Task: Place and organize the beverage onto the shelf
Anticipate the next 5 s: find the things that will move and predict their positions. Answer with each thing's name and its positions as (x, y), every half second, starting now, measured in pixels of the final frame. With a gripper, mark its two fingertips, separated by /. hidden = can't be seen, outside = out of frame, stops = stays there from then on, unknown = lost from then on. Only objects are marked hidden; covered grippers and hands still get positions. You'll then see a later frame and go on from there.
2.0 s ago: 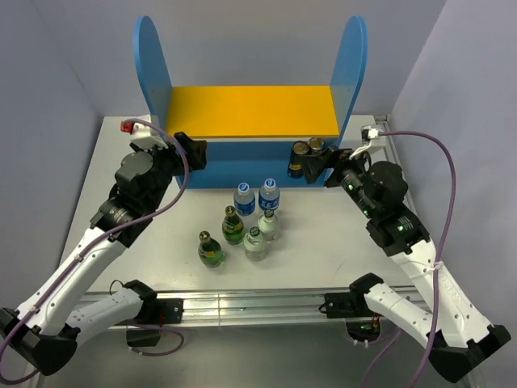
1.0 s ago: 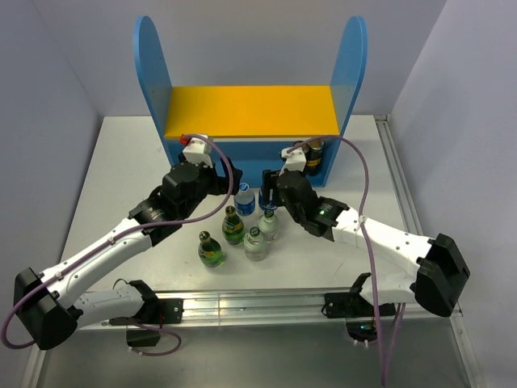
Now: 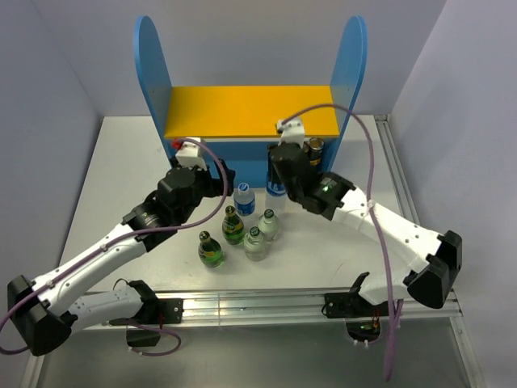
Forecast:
blue-label plastic bottle: (276, 186) (249, 120) (212, 128) (269, 109) (309, 95) hidden hidden (330, 94) stops
robot's left gripper: (205, 169)/(233, 171) (163, 158)/(194, 153) (152, 165)/(183, 159) (154, 166)/(184, 160) (157, 168)/(187, 163) (159, 170)/(190, 165) (160, 171)/(191, 166) (159, 171)/(191, 166) (157, 171)/(188, 165) stops
robot's right gripper: (272, 162)/(284, 160) (244, 76)/(258, 75) (197, 93)/(209, 89) (240, 59)/(255, 56) (324, 51)/(338, 54) (335, 59)/(347, 63) (341, 57)/(354, 61) (320, 64)/(353, 75) (304, 105)/(336, 111) (230, 190)/(255, 184) (232, 191)/(251, 188)

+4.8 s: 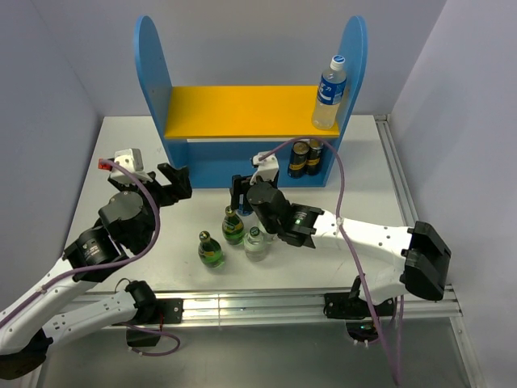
blue-label plastic bottle: (245, 203) (245, 202) (263, 159) (289, 109) (304, 94) stops
robot's left gripper: (155, 173)/(187, 167) (154, 173)/(185, 167) (153, 174)/(185, 168) (152, 174)/(183, 168) (152, 176)/(184, 169) (153, 177)/(187, 171) (166, 182)/(199, 179) (188, 223)/(217, 222) (193, 238)/(221, 232) (203, 230)/(212, 228) (209, 215)/(219, 214)
robot's right gripper: (231, 188)/(255, 183) (242, 187)/(251, 185) (254, 156)/(266, 154) (309, 66)/(323, 69) (307, 61)/(319, 63) (298, 57)/(334, 65) (306, 107)/(340, 114) (301, 173)/(332, 175) (317, 174)/(347, 179) (318, 179)/(348, 183) (321, 178)/(351, 183)

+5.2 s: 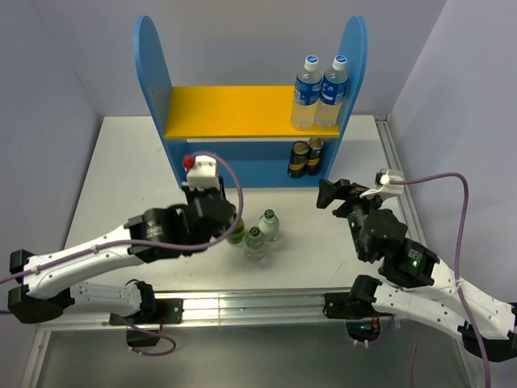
green glass bottle: hidden (195, 109) (181, 102) (174, 99) stops
green glass bottle: (234, 226) (234, 223) (233, 223) (233, 223) (233, 223) (233, 223) (233, 223) (232, 221) (227, 215) (232, 165) (210, 132)
robot's left gripper: (211, 186)/(221, 186) (184, 85)/(195, 84) (166, 73)/(177, 72) (159, 69)/(191, 66) (152, 84)/(188, 82) (195, 184)/(223, 190) (214, 200)/(240, 204) (223, 202)/(242, 206) (227, 199)/(235, 200) (231, 141)/(241, 142) (208, 95)/(218, 96)

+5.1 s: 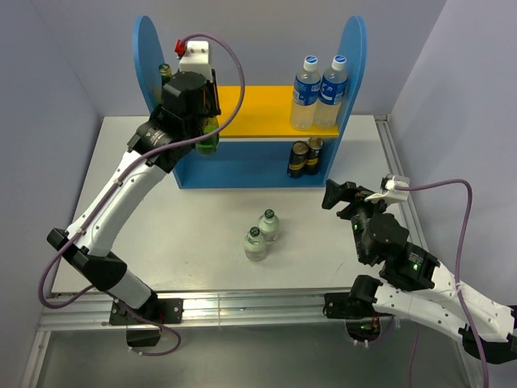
green glass bottle: (205, 124) (202, 105) stops
small clear glass bottle: (255, 244) (255, 244) (255, 244) (255, 244) (255, 244) (255, 244) (255, 244) (255, 244) hidden hidden (204, 185)
robot's left gripper: (203, 90)/(213, 90) (194, 68)/(204, 68) (189, 67)/(199, 66) (178, 65)/(213, 61) (190, 97)/(228, 97) (198, 197)/(229, 201) (231, 227)/(259, 236) (243, 231)/(263, 237) (255, 225)/(263, 227) (238, 215)/(247, 217) (199, 169)/(208, 168)

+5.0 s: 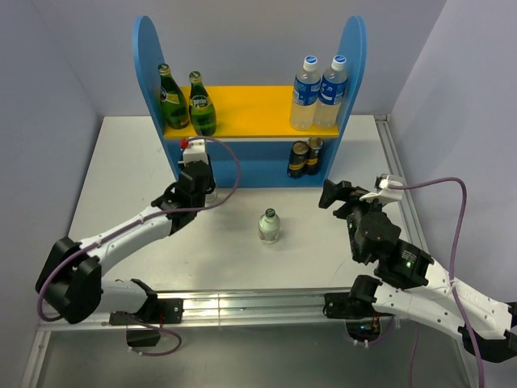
green glass bottle: (202, 106) (203, 102) (203, 98) stops
small clear glass bottle: (204, 185) (196, 165) (197, 160) stops
small clear glass bottle: (269, 226) (269, 226) (269, 226) (269, 226) (269, 226) (269, 226) (269, 226) (269, 226) (266, 224) (245, 197) (226, 172)
robot's left gripper: (198, 167)/(207, 167) (187, 152)/(195, 150) (188, 144)/(196, 143) (176, 148)/(203, 143) (176, 153)/(205, 149) (228, 200)/(251, 211) (259, 209)/(281, 223) (270, 206)/(284, 213) (272, 204)/(280, 208) (247, 181)/(255, 183) (216, 147)/(224, 147)
robot's right gripper: (326, 180)/(356, 186) (320, 182)/(349, 187) (316, 182)/(346, 187) (316, 182)/(346, 187) stops

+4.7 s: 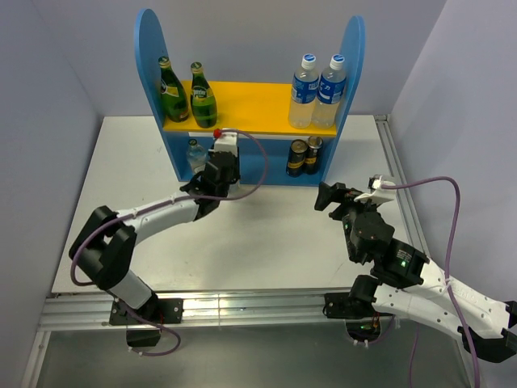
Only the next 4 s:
small clear glass bottle: (229, 176) (224, 168) (218, 160) hidden hidden (217, 156) stops
robot's left gripper: (227, 158)/(235, 158) (215, 142)/(223, 141) (211, 138)/(218, 137) (202, 137)/(219, 134) (199, 137)/(225, 132) (196, 142)/(224, 138) (153, 161)/(186, 153) (120, 177)/(154, 170) (123, 179)/(156, 172)
robot's right gripper: (322, 182)/(351, 188) (317, 183)/(347, 188) (317, 183)/(347, 188) (317, 183)/(347, 188) (320, 182)/(349, 188) (318, 185)/(346, 190) (315, 166)/(344, 164) (363, 180)/(387, 174) (362, 184)/(387, 177)

